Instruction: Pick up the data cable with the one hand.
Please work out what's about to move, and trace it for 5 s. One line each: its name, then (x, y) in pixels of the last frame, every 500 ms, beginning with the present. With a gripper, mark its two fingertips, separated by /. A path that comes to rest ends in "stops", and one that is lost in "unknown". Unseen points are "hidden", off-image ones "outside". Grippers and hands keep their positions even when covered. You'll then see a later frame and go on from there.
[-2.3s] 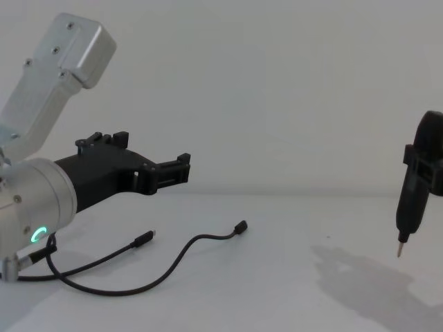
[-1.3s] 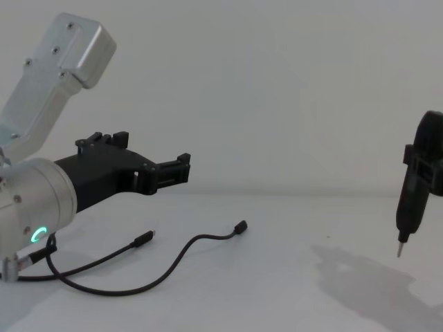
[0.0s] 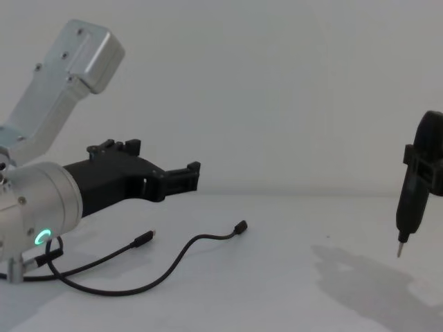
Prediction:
left gripper: (195, 176)/(134, 149) (203, 203)/(147, 177) (212, 230)/(160, 204) (221, 247)/(170, 222) (229, 258)/(179, 233) (231, 260)/(180, 237) (231, 261)/(180, 239) (226, 259)/(186, 242) (214, 254)/(195, 246) (210, 252)/(199, 247) (208, 251)/(202, 248)

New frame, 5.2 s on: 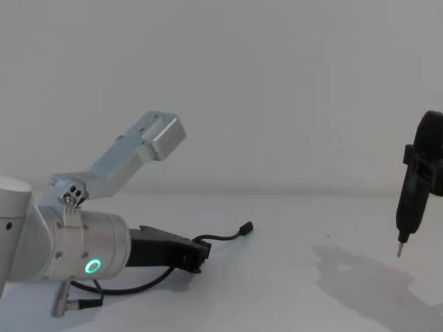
black data cable: (131, 266) (142, 269) (151, 271) (154, 273) stops
black voltage tester pen: (417, 178) (393, 175) (359, 176) (320, 181) (317, 175) (314, 169) (314, 181) (314, 174) (319, 168) (318, 175) (315, 183)
left gripper: (207, 251)/(203, 248) (223, 256)/(218, 253) (234, 260)/(230, 256) (239, 262)/(235, 258) stops
right gripper: (417, 166)/(408, 154) (392, 163)/(383, 152) (356, 165)/(349, 154) (314, 170)/(309, 160) (310, 165)/(306, 154) (307, 159)/(303, 149) (308, 171)/(303, 160) (308, 165)/(303, 154) (314, 158)/(308, 147) (312, 165)/(306, 154) (308, 172)/(303, 161)

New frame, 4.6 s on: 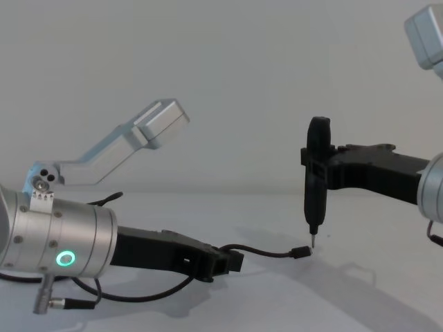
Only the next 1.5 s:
black voltage tester pen: (317, 177) (314, 184) (313, 186) (313, 187)
right gripper: (311, 167)/(305, 156) (307, 174)/(302, 163) (306, 176)/(302, 165) (306, 178)/(301, 167)

